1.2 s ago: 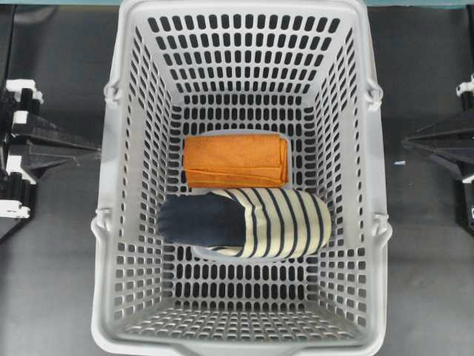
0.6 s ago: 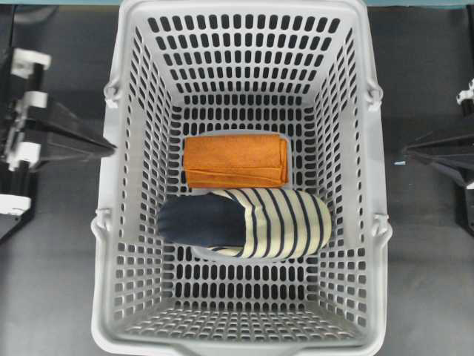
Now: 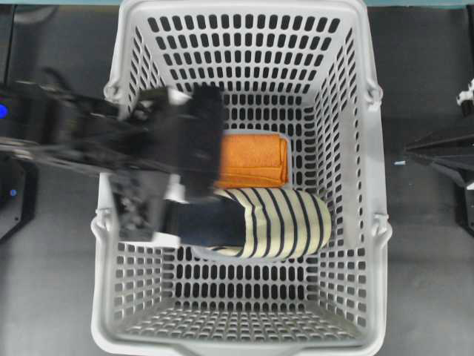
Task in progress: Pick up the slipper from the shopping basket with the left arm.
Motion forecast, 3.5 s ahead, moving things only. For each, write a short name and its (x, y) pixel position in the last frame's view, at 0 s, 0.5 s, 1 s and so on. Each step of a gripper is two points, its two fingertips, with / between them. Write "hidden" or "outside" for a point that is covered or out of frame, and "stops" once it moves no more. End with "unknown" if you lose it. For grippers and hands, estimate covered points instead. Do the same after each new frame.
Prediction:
striped slipper with navy insole: (244, 222) (244, 222) (244, 222) (243, 223) (242, 226) (233, 215) (234, 210) (236, 209)
robot's left gripper: (224, 187)/(223, 193) (271, 187)/(264, 249) (279, 201)/(275, 258) (275, 205)/(270, 259) (275, 224)/(274, 231) (273, 205)/(272, 215) (283, 198)/(281, 208) (282, 197)/(281, 207)
robot's right gripper: (420, 161)/(419, 149) (422, 167)/(420, 156) (421, 172)/(419, 161) (419, 174)/(417, 163) (426, 172)/(424, 161) (428, 171)/(426, 160) stops

